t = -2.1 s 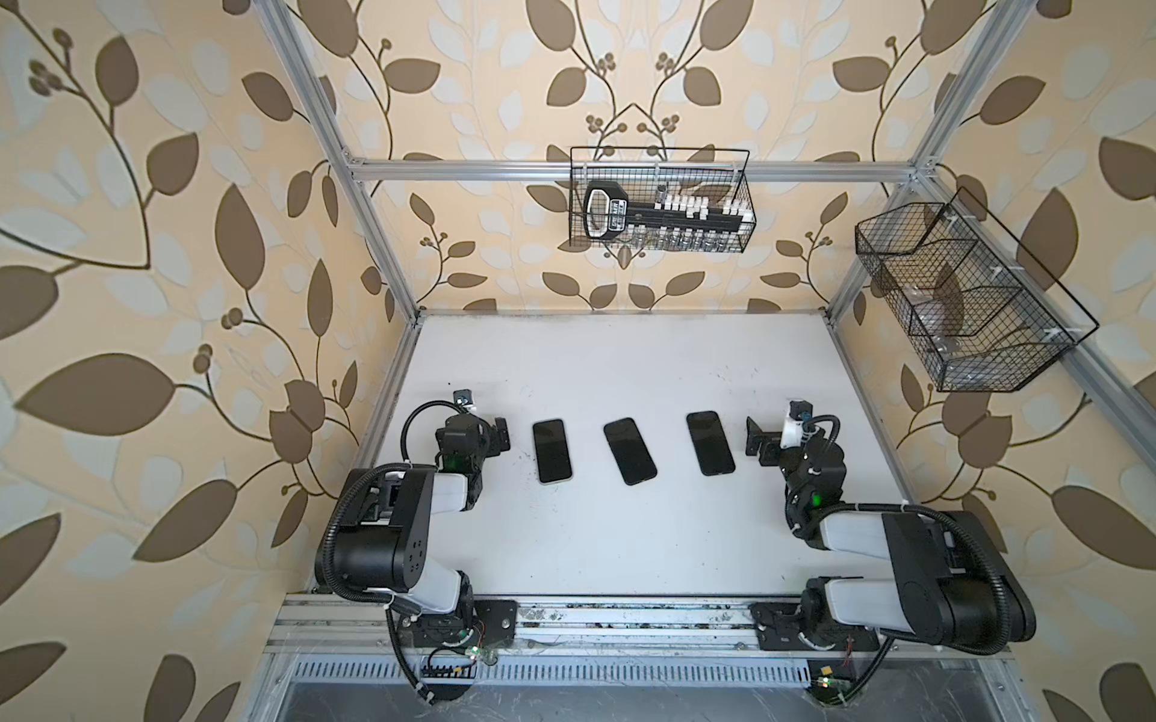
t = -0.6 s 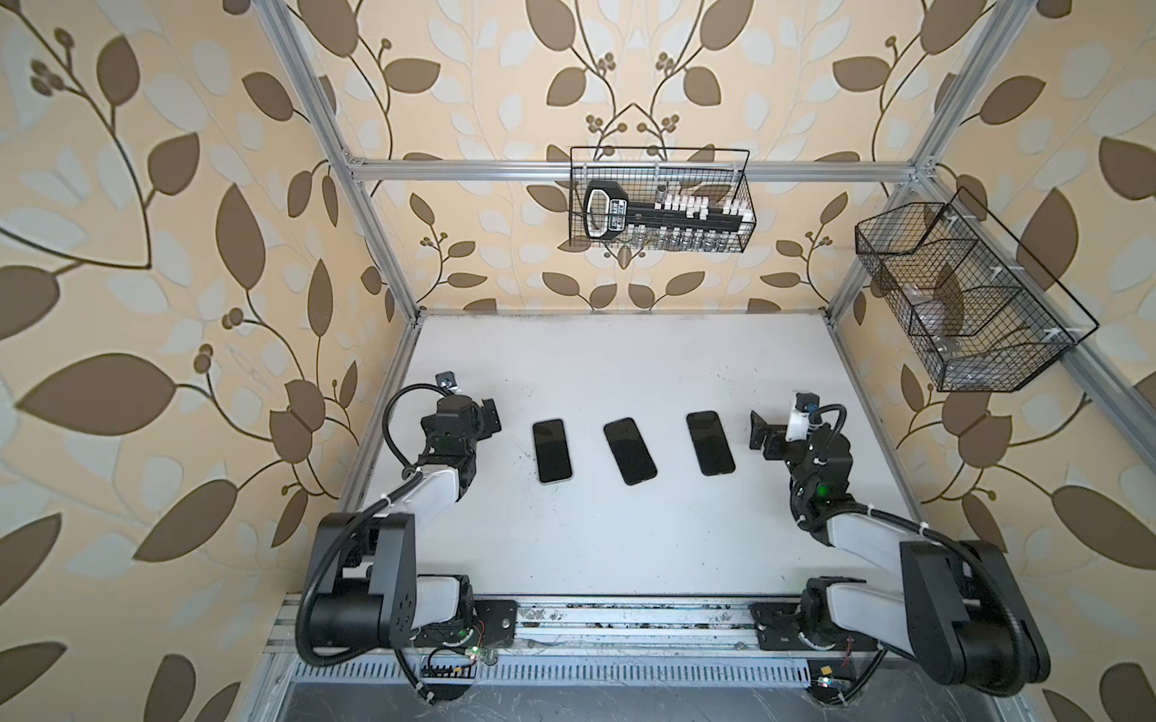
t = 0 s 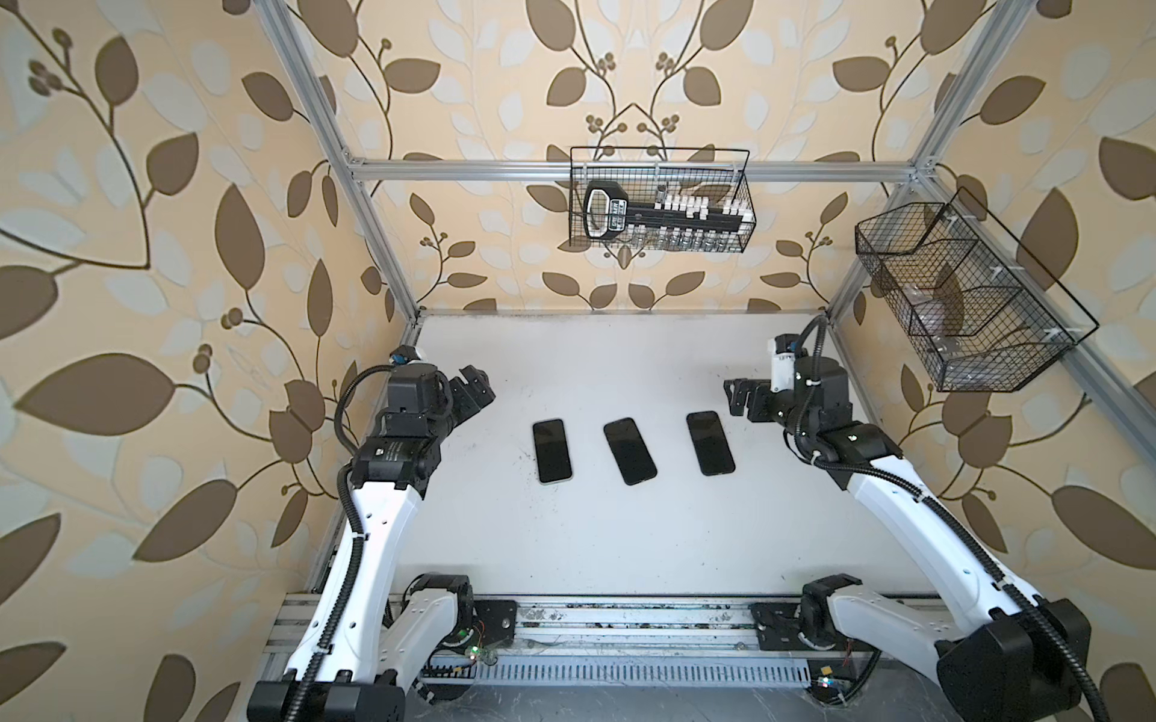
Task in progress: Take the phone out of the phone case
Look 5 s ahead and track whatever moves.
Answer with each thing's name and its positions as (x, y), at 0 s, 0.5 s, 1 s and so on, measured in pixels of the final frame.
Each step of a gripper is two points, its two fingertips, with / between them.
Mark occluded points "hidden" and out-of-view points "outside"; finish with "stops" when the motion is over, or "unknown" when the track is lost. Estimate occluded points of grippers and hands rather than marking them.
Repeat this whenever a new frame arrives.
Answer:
black phone in case: (710, 442) (710, 442) (710, 442) (710, 442) (710, 442) (710, 443) (705, 443) (692, 440) (676, 434) (664, 434) (653, 434)
robot's left gripper: (444, 403)/(485, 376) (458, 425)/(495, 394) (465, 430)/(501, 400) (466, 431)/(503, 401) (467, 432)/(503, 402) (467, 432)/(503, 402) (483, 427)/(516, 399) (531, 427)/(558, 403) (592, 436)/(619, 420) (620, 429)/(639, 418) (631, 422)/(638, 417)
robot's right gripper: (727, 383)/(772, 383) (706, 433)/(750, 431) (699, 449)/(740, 446) (693, 453)/(732, 449) (694, 454)/(730, 450) (698, 453)/(726, 450) (696, 453)/(724, 450) (690, 452)/(718, 449) (666, 447)/(693, 442) (643, 450)/(668, 443) (637, 451)/(662, 444)

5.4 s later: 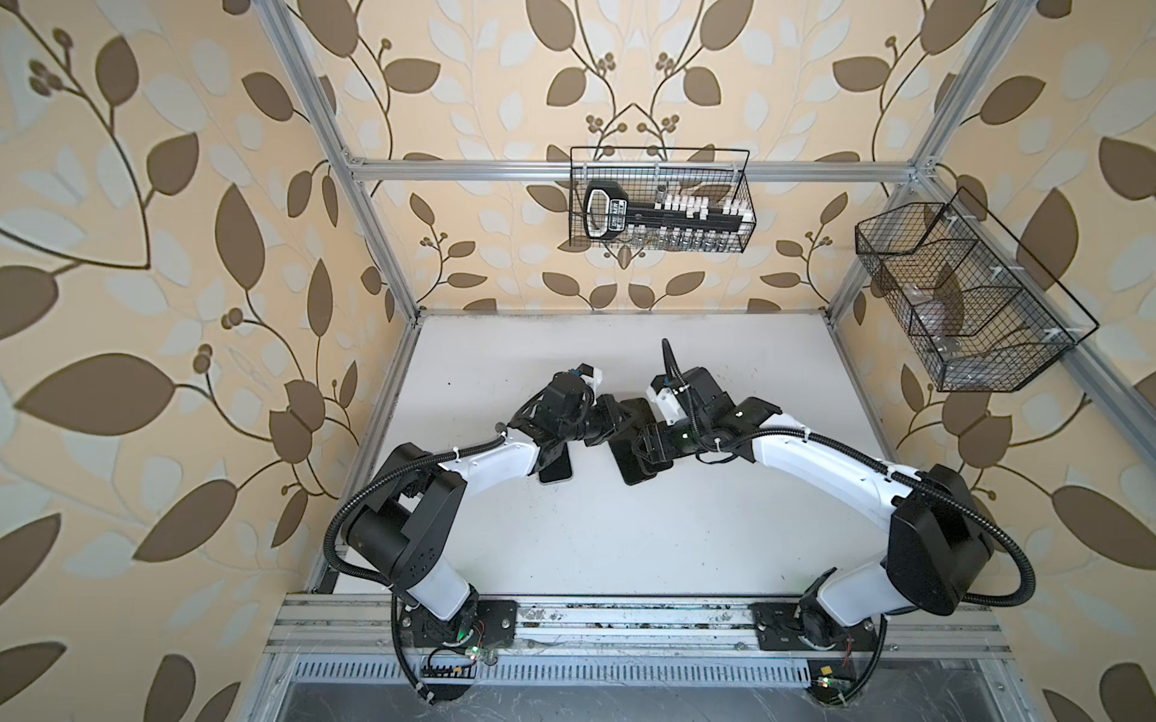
black phone in case: (645, 435) (636, 420) (624, 386) (621, 379) (621, 379) (621, 379) (619, 378) (617, 378) (616, 375) (615, 365) (620, 375)
robot's left gripper: (636, 418)/(638, 416) (622, 399)/(624, 396) (604, 377)/(605, 374) (603, 369)/(603, 367) (602, 371)/(603, 368) (602, 370)/(602, 367) (601, 367)/(601, 364) (599, 370)/(599, 367) (596, 373)/(596, 370) (593, 350)/(594, 347) (614, 357)/(617, 357)
robot's right gripper: (635, 449)/(661, 443) (652, 413)/(681, 408) (669, 429)/(682, 432) (637, 423)/(646, 426) (630, 414)/(636, 417) (631, 412)/(634, 414) (630, 410)/(632, 410) (630, 410)/(631, 409) (631, 414)/(632, 413) (653, 421)/(667, 409) (667, 422)/(678, 404)

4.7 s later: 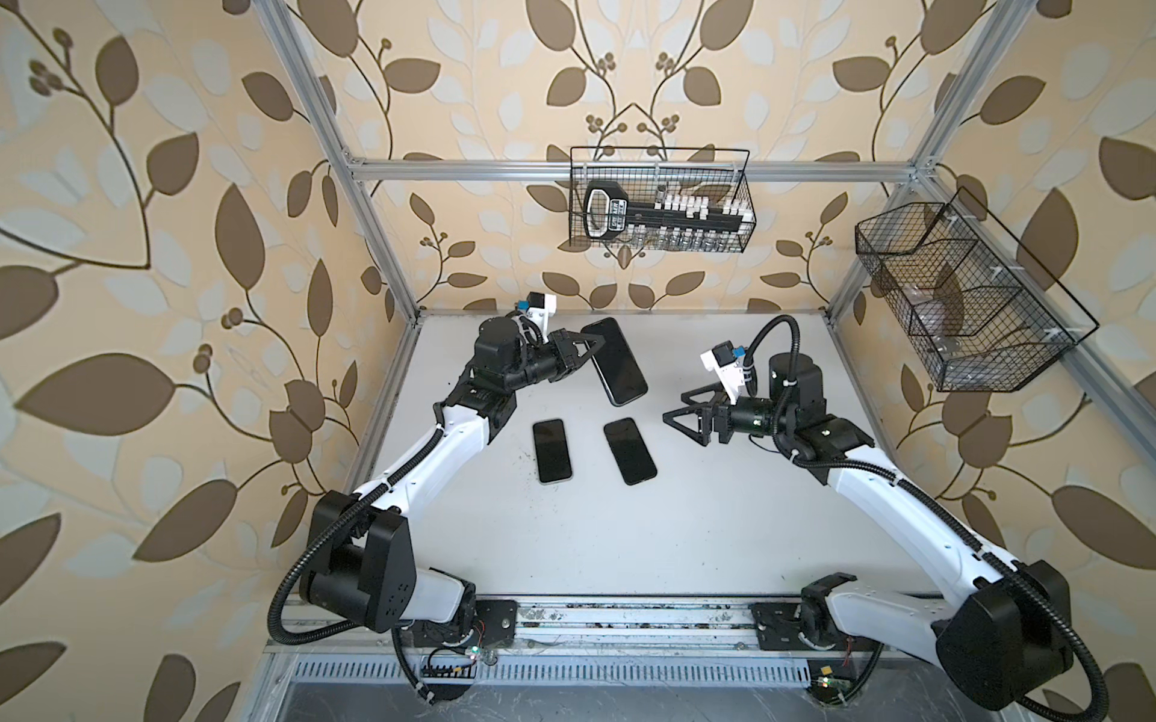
black phone in case: (614, 361) (622, 382) (623, 388) (624, 387) (626, 386) (628, 385) (630, 384) (634, 386) stops
robot's left gripper: (601, 342)/(603, 341) (617, 365)/(619, 364) (620, 364)/(621, 364) (621, 366)/(622, 366) (623, 364)/(624, 364) (626, 363)/(627, 363) (629, 364)/(630, 364) (629, 362)/(631, 362) (635, 368)/(636, 368) stops
robot's right gripper: (664, 417)/(681, 400) (664, 434)/(674, 416) (647, 444)/(655, 427) (640, 439)/(646, 424) (639, 434)/(642, 424) (642, 435)/(644, 428) (644, 435)/(645, 431) (647, 436)/(648, 432) (648, 426)/(648, 419) (650, 438)/(650, 426) (648, 437)/(648, 431)

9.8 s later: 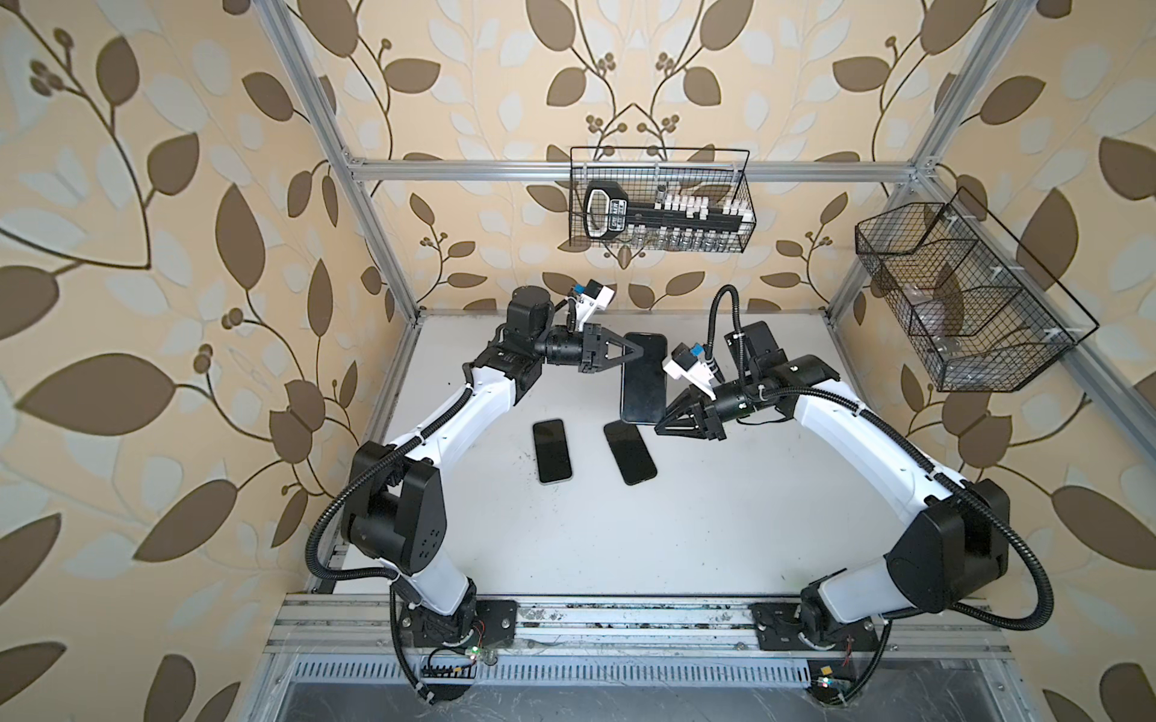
black phone in case: (643, 377) (645, 377) (645, 379) (648, 372) (650, 370) (634, 360) (626, 353) stops
robot's left gripper: (643, 354)/(644, 353) (644, 354)/(645, 353) (646, 353)/(647, 352) (645, 348)/(646, 346) (644, 346)/(645, 343) (615, 343)/(615, 340) stops
robot's right gripper: (656, 430)/(656, 423) (655, 429)/(655, 425) (655, 431)/(654, 428) (656, 428)/(656, 427) (670, 424)/(673, 412) (674, 412)/(686, 403) (666, 393)/(677, 391) (661, 388)/(670, 387) (660, 380)/(669, 379) stops

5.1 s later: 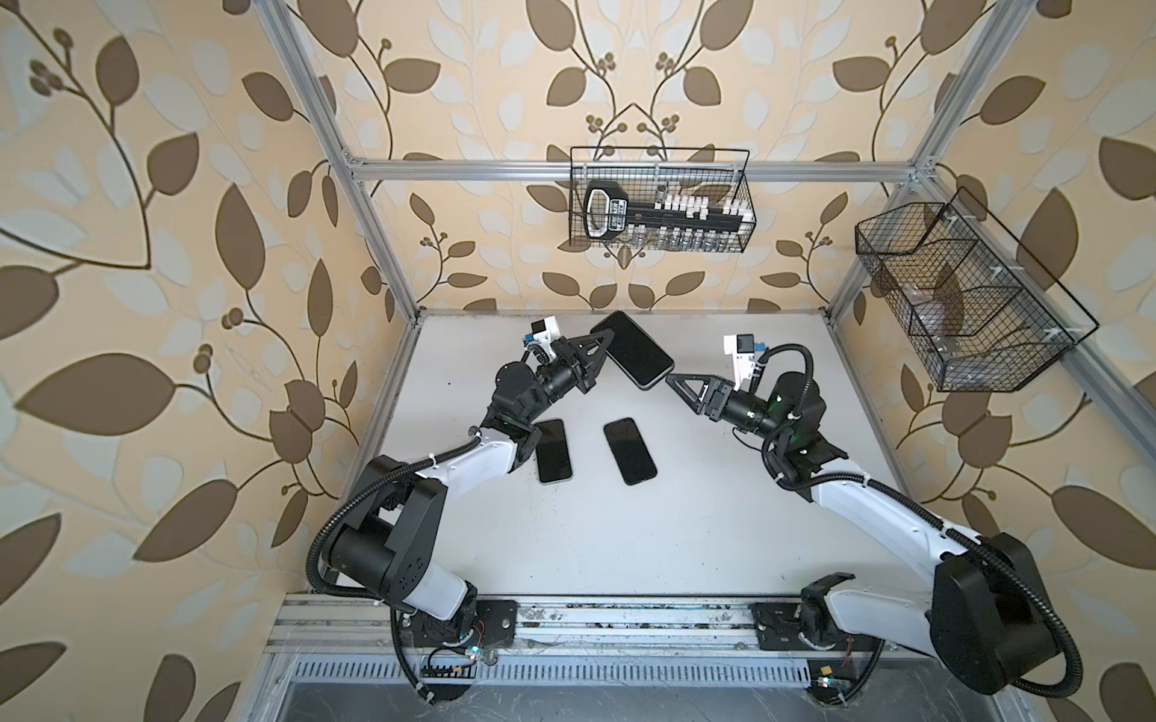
black phone in case: (632, 350) (635, 351) (636, 350) (638, 349) (642, 347) (645, 345) (647, 348) (650, 351) stops
robot's left gripper: (615, 337)/(614, 334) (617, 337)/(616, 334) (618, 336)/(618, 333) (619, 335)/(618, 332) (624, 333)/(624, 331) (627, 331)/(627, 329) (630, 332)/(630, 329) (631, 338)/(631, 331) (629, 349)/(631, 333) (628, 353)/(631, 332) (618, 373)/(628, 340)

